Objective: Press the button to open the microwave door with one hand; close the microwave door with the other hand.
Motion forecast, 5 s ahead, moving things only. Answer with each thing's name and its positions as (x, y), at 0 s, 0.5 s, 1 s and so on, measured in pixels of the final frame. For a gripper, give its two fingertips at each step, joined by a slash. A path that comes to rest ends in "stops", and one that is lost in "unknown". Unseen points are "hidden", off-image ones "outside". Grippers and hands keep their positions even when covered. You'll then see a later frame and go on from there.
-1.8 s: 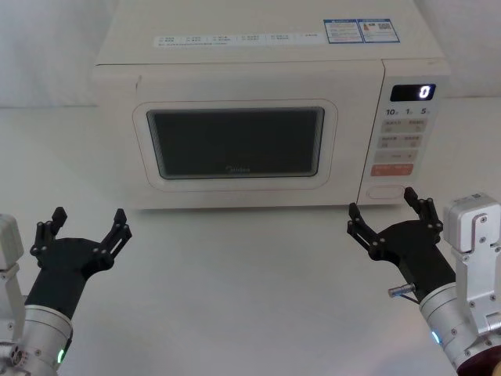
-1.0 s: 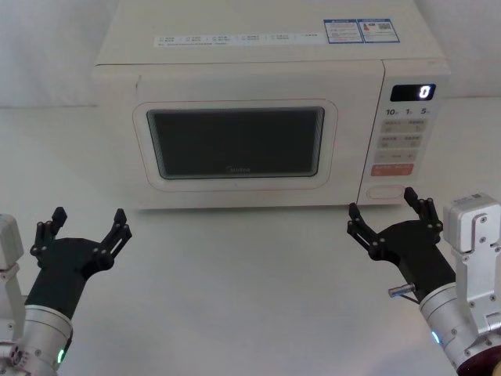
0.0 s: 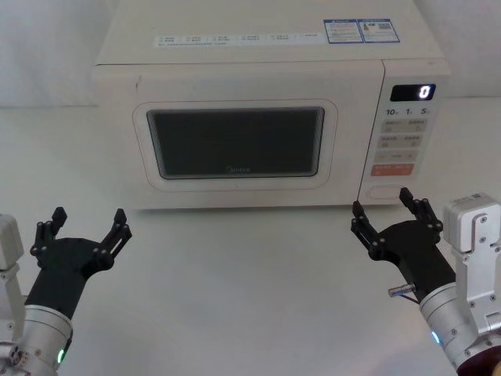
right gripper: (357, 204)/(404, 190) (369, 201)/(392, 193) (378, 201)/(387, 198) (380, 201)/(386, 199) (388, 196)/(394, 195) (392, 196)/(398, 194) (395, 197)/(401, 196) (393, 198)/(400, 197) (391, 199)/(397, 198) (390, 197)/(396, 197) (390, 195)/(395, 194)

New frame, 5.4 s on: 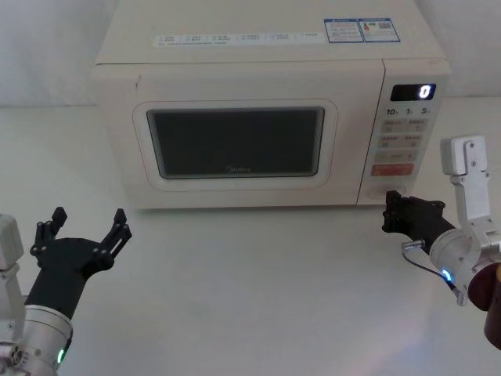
white microwave door: (241, 136) (241, 136) (241, 136) (240, 135) (240, 135) (242, 157) (211, 205) (152, 228) (128, 228) stops
right gripper: (389, 193)/(395, 193) (388, 192)/(394, 190) (385, 190)/(391, 188) (384, 188)/(390, 187) (383, 187)/(389, 186) (381, 186)/(387, 186) (380, 187)/(386, 186) (386, 191)/(391, 191) (408, 186)/(413, 185) (438, 172)/(445, 171) (442, 169)/(456, 167)

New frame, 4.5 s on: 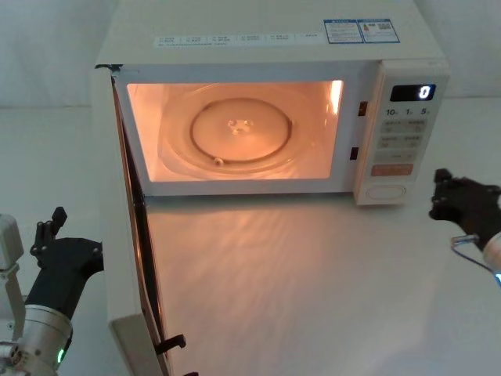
right gripper: (438, 172)/(445, 171) (442, 169)/(456, 167) (446, 166)/(466, 162) (446, 164)/(478, 158) (438, 166)/(488, 157) stops

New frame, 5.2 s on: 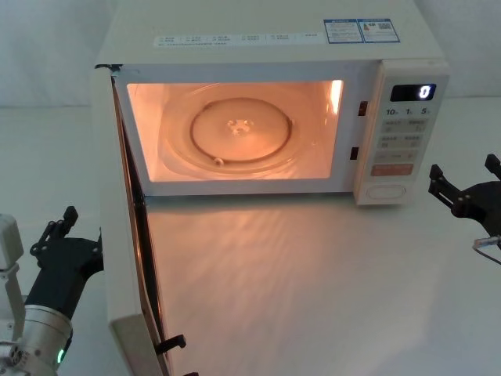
white microwave door: (129, 228) (129, 228) (129, 228) (129, 228) (129, 228) (156, 231) (214, 202) (235, 180) (246, 162) (246, 153) (244, 146)
left gripper: (72, 208)/(110, 210) (74, 207)/(100, 208) (76, 206)/(90, 207) (69, 200)/(75, 201) (70, 180)/(77, 183) (107, 170)/(114, 174) (181, 160)/(187, 164) (244, 150)/(249, 154) (301, 140)/(306, 145) (326, 121)/(330, 125) (338, 107)/(343, 111)

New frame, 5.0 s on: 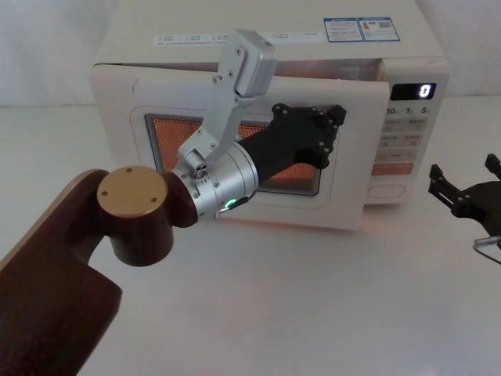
white microwave door: (244, 146) (242, 141) (240, 136) stops
left gripper: (338, 107)/(343, 111) (329, 101)/(334, 105) (319, 96)/(325, 99) (319, 94)/(325, 97) (318, 93)/(323, 96) (311, 93)/(317, 96) (329, 99)/(334, 102) (315, 126)/(321, 129) (207, 127)/(214, 129) (120, 141)/(127, 142) (72, 169)/(78, 169)

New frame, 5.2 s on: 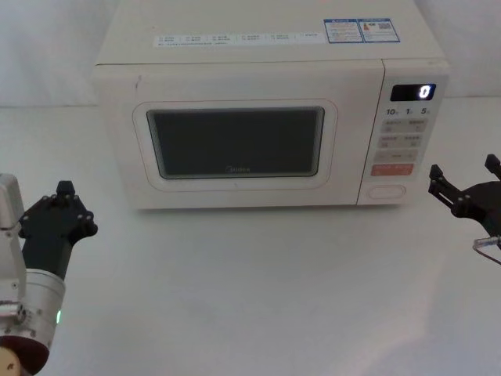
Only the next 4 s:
left gripper: (63, 183)/(69, 183) (67, 198)/(74, 198) (70, 190)/(77, 190) (76, 193)/(83, 193) (76, 193)/(85, 193) (67, 190)/(96, 190) (60, 190)/(102, 189) (55, 190)/(107, 189) (51, 190)/(111, 190)

